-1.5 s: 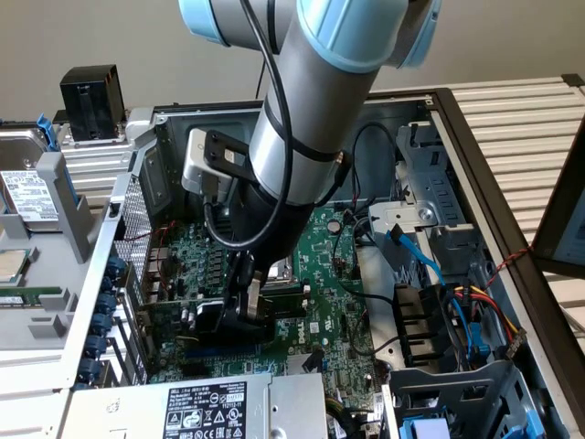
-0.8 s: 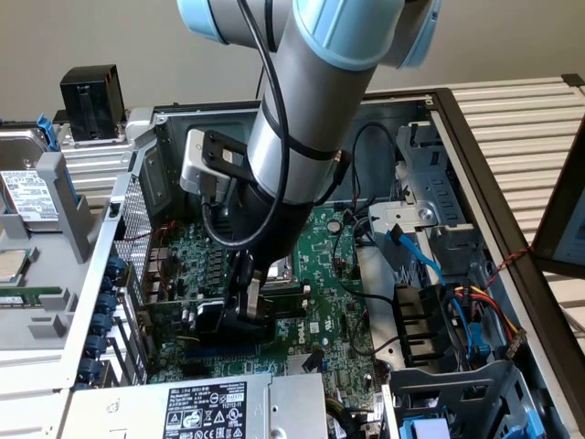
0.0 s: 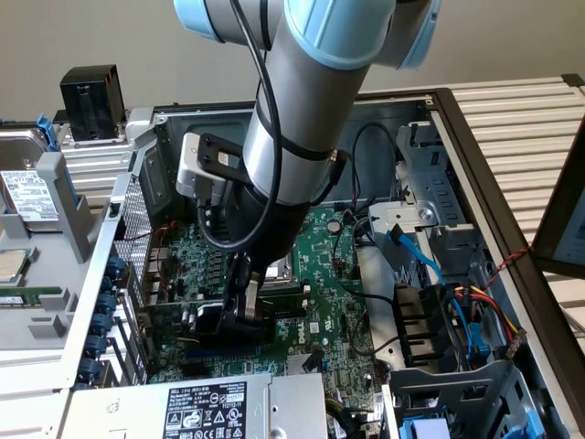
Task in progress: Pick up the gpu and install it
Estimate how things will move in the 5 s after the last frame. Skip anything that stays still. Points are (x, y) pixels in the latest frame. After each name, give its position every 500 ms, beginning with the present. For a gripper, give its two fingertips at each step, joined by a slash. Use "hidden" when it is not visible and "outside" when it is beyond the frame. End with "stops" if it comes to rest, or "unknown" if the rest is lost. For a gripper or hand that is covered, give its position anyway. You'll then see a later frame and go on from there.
gripper: (245, 338)/(243, 351) (245, 338)/(243, 352) (246, 338)/(244, 352) (245, 338)/(244, 352) (245, 338)/(244, 351) (247, 338)/(245, 352) (246, 338)/(245, 352) (246, 338)/(244, 352) (246, 332)/(244, 356) (246, 324)/(243, 354) (243, 311)/(240, 340)

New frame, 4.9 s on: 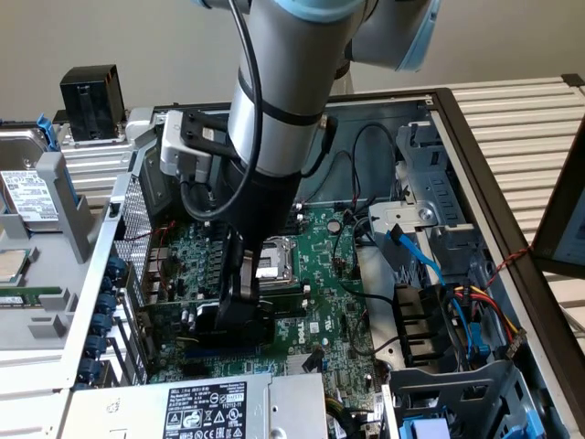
gripper: (244, 314)/(241, 343) (241, 300)/(237, 329) (240, 296)/(236, 325) (240, 296)/(236, 325) (240, 296)/(236, 325) (240, 296)/(236, 325) (239, 305)/(237, 318) (234, 310)/(234, 310) stops

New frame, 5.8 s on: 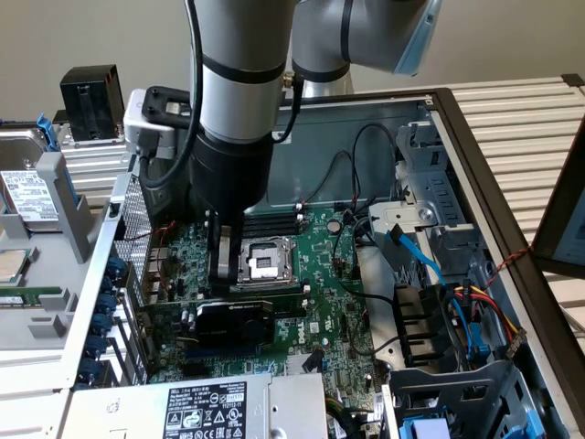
gripper: (234, 308)/(234, 308) (237, 309)/(237, 309) (230, 309)/(230, 310) (218, 310)/(218, 310) (217, 310)/(217, 310) (214, 311)/(214, 311) (212, 313)/(211, 314) stops

